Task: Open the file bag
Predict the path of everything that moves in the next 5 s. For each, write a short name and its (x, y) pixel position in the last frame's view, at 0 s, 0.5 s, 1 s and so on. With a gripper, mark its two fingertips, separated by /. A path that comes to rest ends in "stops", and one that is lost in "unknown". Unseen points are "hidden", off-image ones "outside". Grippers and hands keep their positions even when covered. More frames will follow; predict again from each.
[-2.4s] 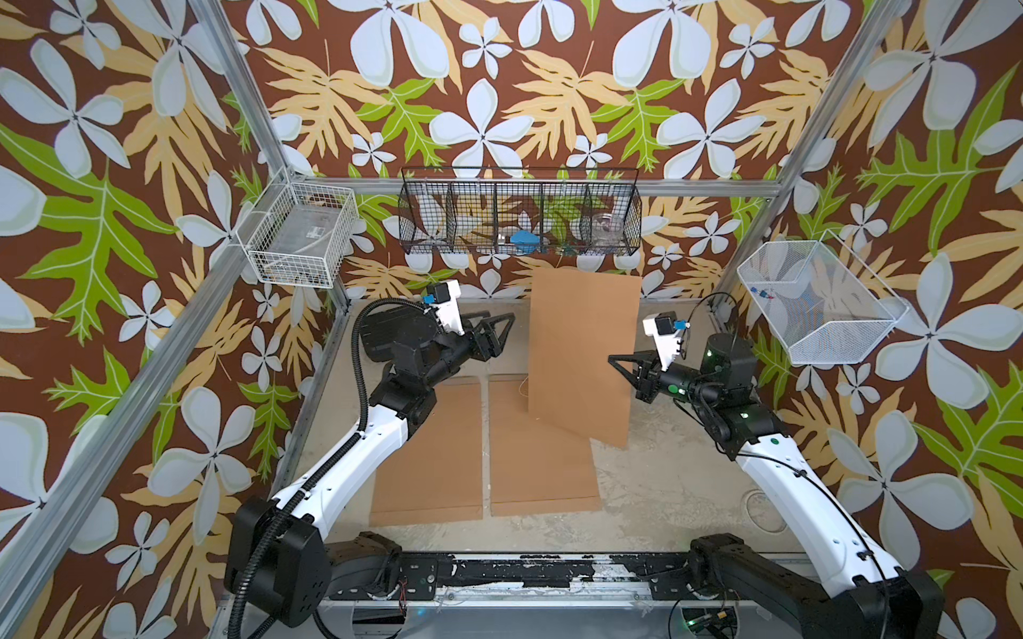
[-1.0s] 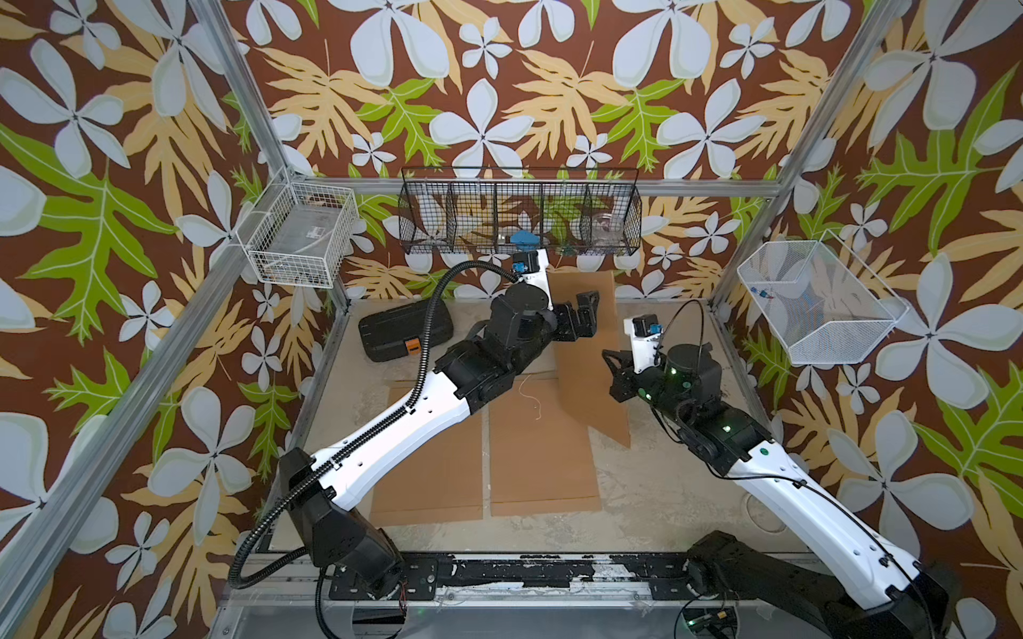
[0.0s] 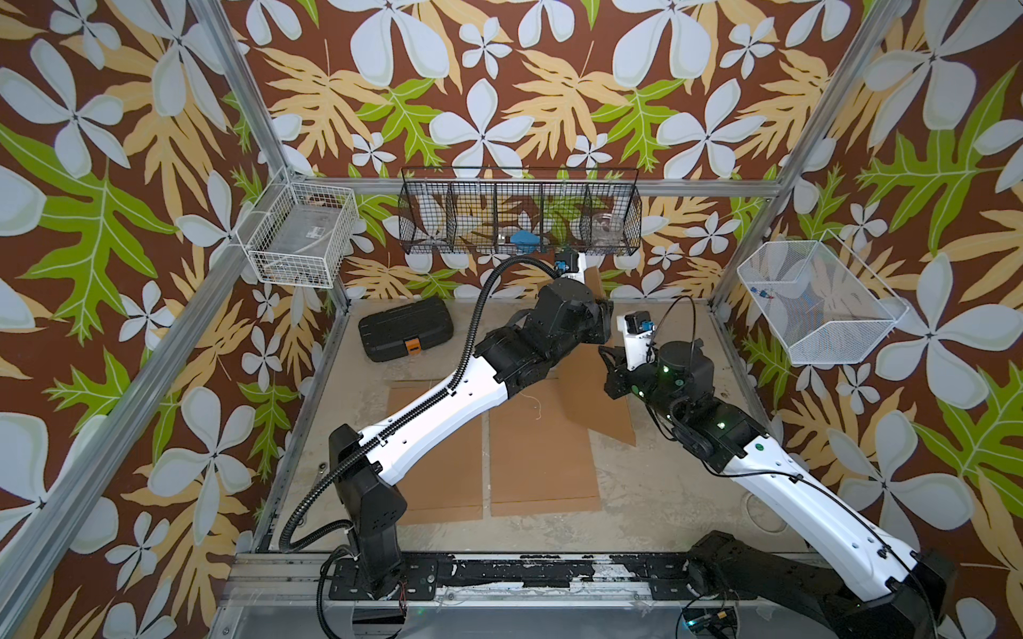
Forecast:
brown paper file bag: (590, 358) (600, 356) (595, 348) (549, 340) (561, 348) (569, 354) (574, 359) (577, 362) (566, 356) (551, 343) (541, 338)
robot's left gripper: (589, 306)/(614, 307) (601, 305)/(602, 305) (588, 300)/(589, 300) (536, 315)/(537, 315) (525, 329)/(526, 330) (539, 346)/(540, 347) (532, 335)/(533, 335) (528, 327)/(537, 338) (539, 335)/(540, 335) (519, 315)/(520, 316) (531, 333)/(532, 333)
robot's right gripper: (600, 348)/(600, 348) (596, 347)/(596, 347) (584, 355)/(601, 345) (604, 348)/(624, 340) (607, 339)/(617, 333) (605, 340)/(611, 330) (609, 341)/(610, 338) (609, 344)/(609, 344) (603, 347)/(603, 347) (621, 343)/(631, 334) (589, 355)/(592, 343)

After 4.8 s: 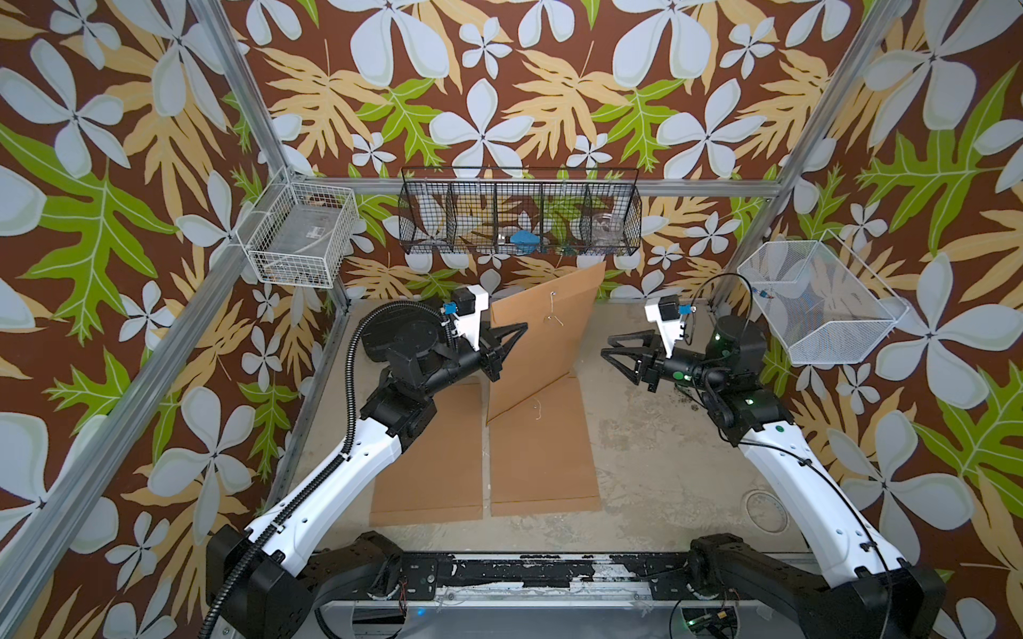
brown paper file bag: (540, 335) (543, 342) (546, 349) (549, 354) (551, 355) (554, 358) (559, 361) stops
robot's left gripper: (526, 325)/(526, 326) (536, 340)/(537, 341) (541, 350)/(541, 351) (542, 353)/(543, 354) (543, 354)/(543, 355) (537, 343)/(537, 344) stops
robot's right gripper: (602, 352)/(609, 341) (579, 356)/(581, 343) (573, 354)/(574, 342) (572, 353)/(573, 343) (572, 348)/(572, 346) (576, 351)/(576, 350) (580, 348)/(580, 348) (576, 342)/(577, 341) (548, 353)/(548, 352) (558, 362)/(559, 356) (578, 335)/(586, 325)

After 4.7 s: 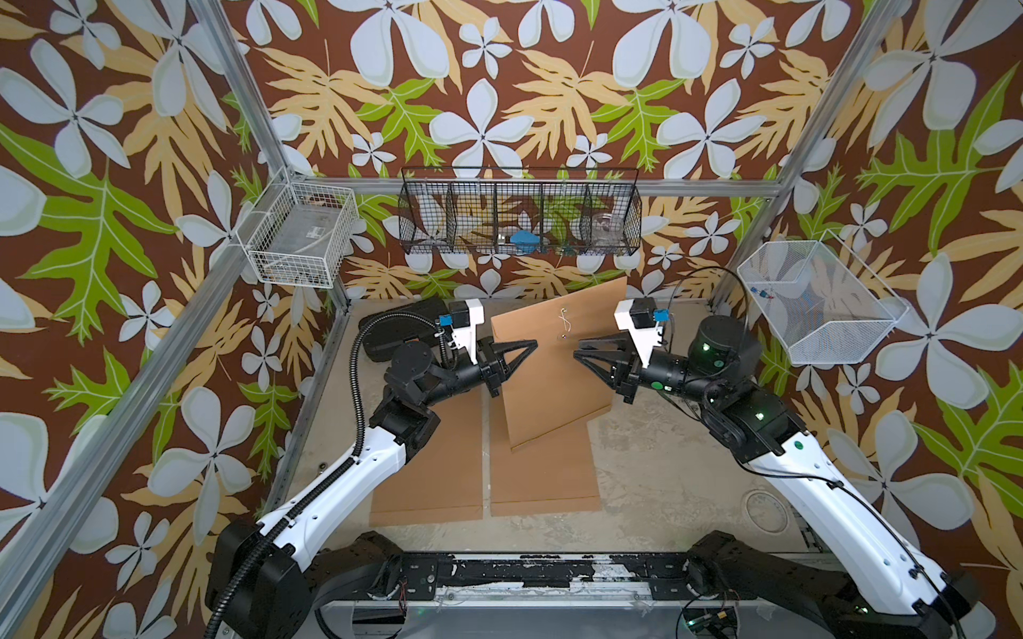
robot's right gripper: (574, 353)/(578, 344) (574, 332)/(583, 322) (569, 332)/(577, 322) (563, 331)/(570, 322) (564, 326)/(566, 324) (568, 326)/(568, 326) (568, 327)/(569, 327) (558, 330)/(558, 329) (558, 350)/(559, 350) (573, 327)/(574, 327) (580, 317)/(581, 317)

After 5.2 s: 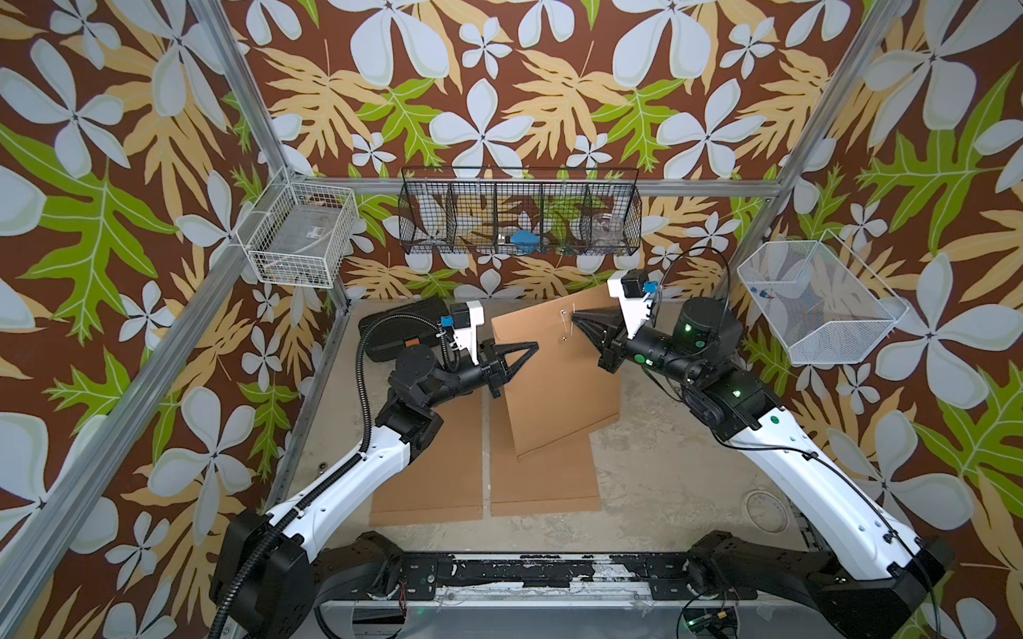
brown paper file bag: (563, 363) (563, 367) (566, 351) (565, 338) (564, 340) (564, 355) (564, 360) (564, 366) (561, 358) (559, 339) (554, 329)
robot's left gripper: (536, 344)/(536, 345) (539, 345)/(539, 346) (541, 330)/(542, 330) (538, 319)/(538, 320) (531, 317)/(532, 318) (535, 337)/(536, 337) (537, 341)/(537, 341) (538, 342)/(538, 342) (539, 342)/(539, 343) (533, 322)/(534, 322) (527, 313)/(527, 313)
robot's right gripper: (573, 317)/(573, 316) (557, 323)/(557, 322) (546, 336)/(546, 336) (563, 344)/(563, 344) (587, 331)/(588, 331) (597, 304)/(598, 304) (591, 304)/(591, 303) (575, 302)/(575, 301) (542, 310)/(542, 310) (551, 338)/(551, 337) (566, 355)/(566, 355)

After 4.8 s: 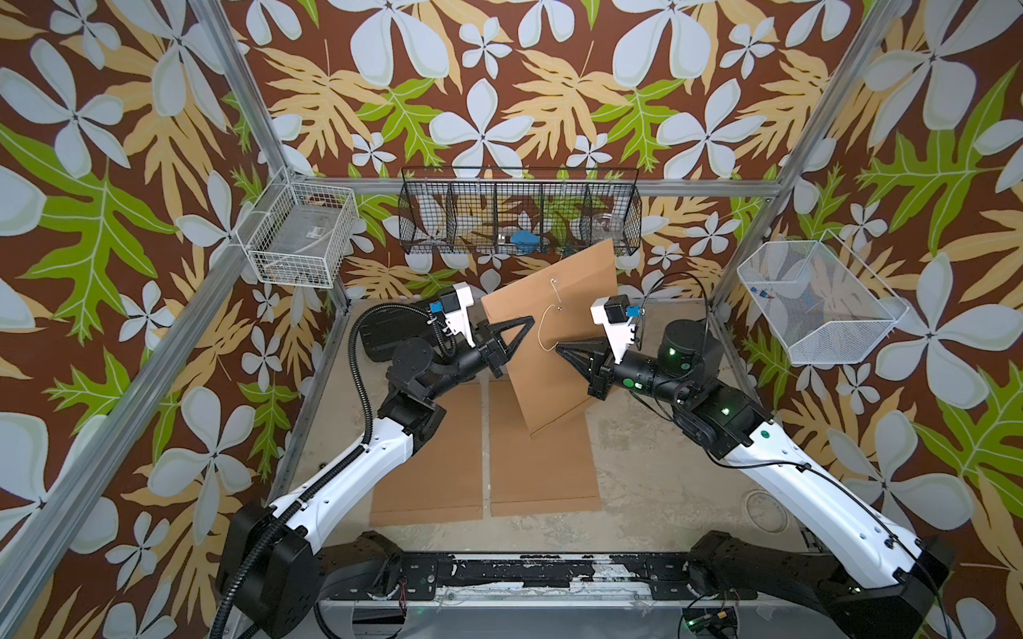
brown paper file bag: (556, 334) (552, 322) (552, 320) (553, 334) (544, 325) (553, 326) (553, 333) (554, 353) (553, 357) (550, 348) (545, 339)
robot's left gripper: (531, 318)/(531, 319) (523, 309)/(524, 309) (523, 309)/(524, 309) (534, 324)/(535, 325) (539, 331)/(539, 332) (534, 320)/(535, 321) (530, 323)/(530, 324) (528, 339)/(528, 340) (530, 343)/(530, 343) (529, 332)/(529, 332) (523, 329)/(524, 330)
robot's right gripper: (557, 347)/(557, 347) (574, 359)/(575, 358) (577, 347)/(582, 343) (544, 347)/(552, 336) (542, 341)/(545, 337) (547, 350)/(548, 349) (567, 338)/(567, 338) (580, 317)/(581, 316) (562, 321)/(562, 321) (585, 337)/(598, 321) (615, 334)/(632, 324)

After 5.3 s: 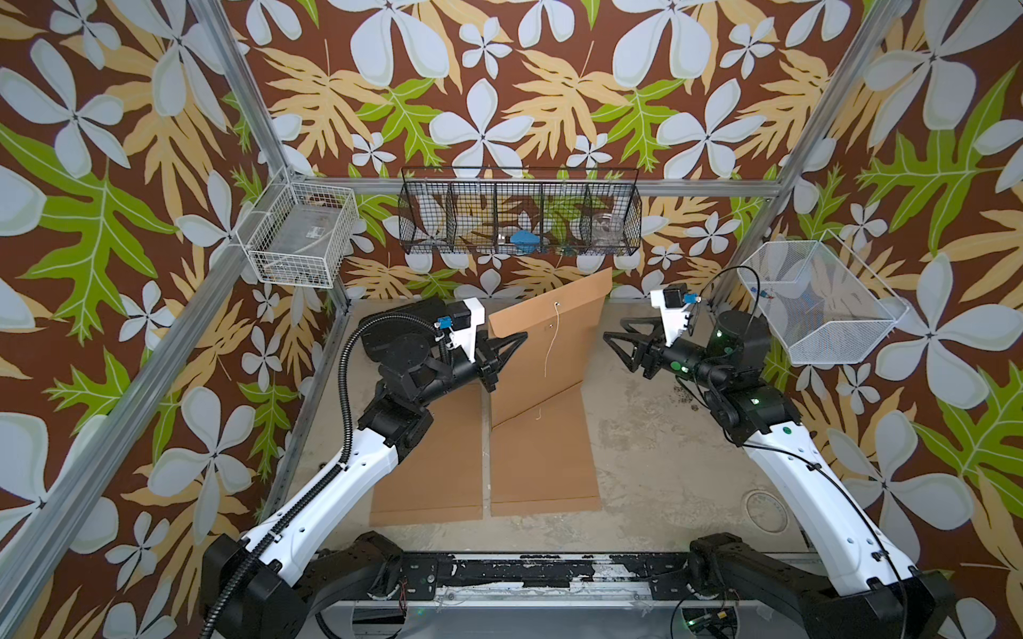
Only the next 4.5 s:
brown paper file bag: (545, 340) (549, 350) (550, 355) (551, 355) (555, 362) (557, 360) (560, 367) (565, 378) stops
robot's left gripper: (525, 333)/(525, 334) (533, 344)/(533, 345) (533, 349)/(533, 350) (532, 350)/(532, 351) (527, 341)/(527, 342) (526, 341)/(527, 342) (525, 346)/(525, 347) (522, 354)/(522, 355) (523, 362)/(524, 363) (527, 371)/(527, 372)

